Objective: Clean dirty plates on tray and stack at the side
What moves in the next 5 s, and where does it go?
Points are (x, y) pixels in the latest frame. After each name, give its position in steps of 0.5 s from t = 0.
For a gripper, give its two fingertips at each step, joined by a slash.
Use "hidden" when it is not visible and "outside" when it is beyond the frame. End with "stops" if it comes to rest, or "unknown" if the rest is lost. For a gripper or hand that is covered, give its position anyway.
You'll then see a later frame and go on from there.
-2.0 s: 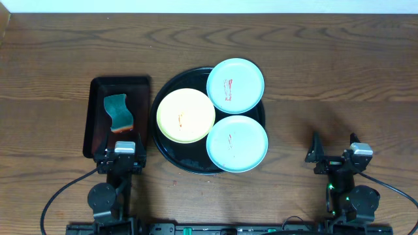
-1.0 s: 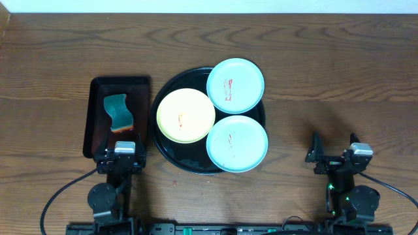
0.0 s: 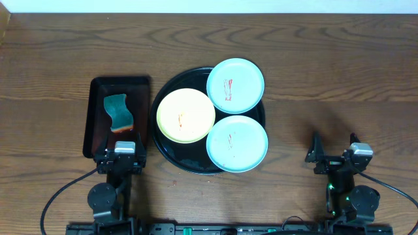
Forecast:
robot's left gripper: (110, 133)/(138, 135) (110, 133)/(138, 135) (110, 133)/(138, 135) (110, 133)/(138, 135) (110, 133)/(138, 135) (110, 132)/(138, 135) (112, 134)/(140, 135) (113, 129)/(142, 133) (118, 115)/(145, 118) (130, 110)/(153, 112) (103, 113)/(130, 107)
robot's right gripper: (315, 132)/(350, 134) (315, 132)/(350, 134) (315, 132)/(350, 134) (315, 132)/(350, 134) (315, 132)/(350, 134) (323, 127)/(360, 130) (317, 128)/(353, 128) (316, 110)/(353, 105) (310, 88)/(345, 86) (294, 75)/(323, 72) (238, 84)/(258, 81)

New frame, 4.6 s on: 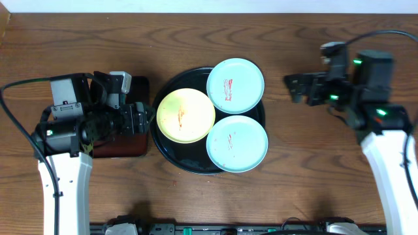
robot's left gripper: (130, 109)/(153, 111) (99, 114)/(126, 107) (95, 116)/(122, 107) (95, 116)/(122, 107) (99, 116)/(125, 109) (103, 114)/(127, 109) (116, 120)/(131, 118) (122, 117)/(124, 116) (111, 110)/(131, 107) (111, 109)/(124, 107) (111, 112)/(123, 110)
robot's right gripper: (281, 79)/(308, 76) (232, 86)/(248, 85) (211, 104)/(221, 104) (209, 112)/(217, 112) (211, 113)/(211, 113) stops

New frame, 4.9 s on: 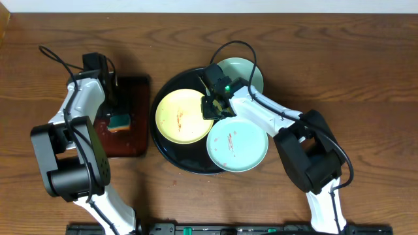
green and orange sponge: (118, 113) (118, 113) (118, 113) (118, 113) (118, 113) (118, 107) (156, 108) (171, 111) (185, 118) (177, 116) (176, 118)
robot's left gripper: (111, 112)/(123, 110) (116, 110)/(117, 110) (110, 113)/(124, 110) (112, 112)/(123, 109) (117, 112)/(119, 112) (116, 103)/(118, 103) (162, 106)/(164, 105) (174, 113)/(175, 113) (193, 117)/(195, 117) (178, 110)/(180, 110) (170, 123)/(171, 123)

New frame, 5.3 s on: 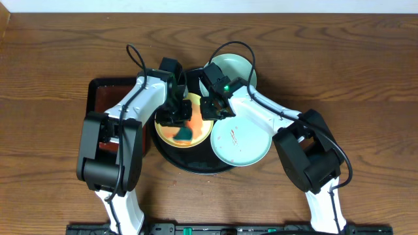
green and orange sponge: (182, 123) (184, 112) (176, 118) (188, 114) (173, 110) (155, 103) (144, 99) (139, 99) (135, 99) (132, 99) (132, 99)
yellow plate: (184, 120) (182, 116) (183, 119) (183, 121) (183, 119) (182, 119) (186, 116) (191, 108) (194, 99) (197, 89) (189, 103)
light blue plate with small red smear: (241, 138) (234, 144) (239, 139) (241, 136) (239, 139) stops
robot's left gripper: (186, 125)/(187, 125) (183, 111)/(185, 110) (168, 118)/(170, 118) (193, 117)/(194, 117) (178, 109)/(179, 109) (151, 97)/(152, 97) (147, 95)/(148, 94) (128, 94)/(129, 94) stops
robot's right gripper: (210, 114)/(210, 114) (209, 115)/(210, 115) (209, 115)/(210, 115) (210, 114)/(210, 114) (210, 116)/(210, 115) (210, 116)/(210, 116) (209, 108)/(209, 108) (214, 96)/(214, 96) (210, 89)/(210, 89) (212, 88)/(212, 88) (218, 94)/(218, 94)

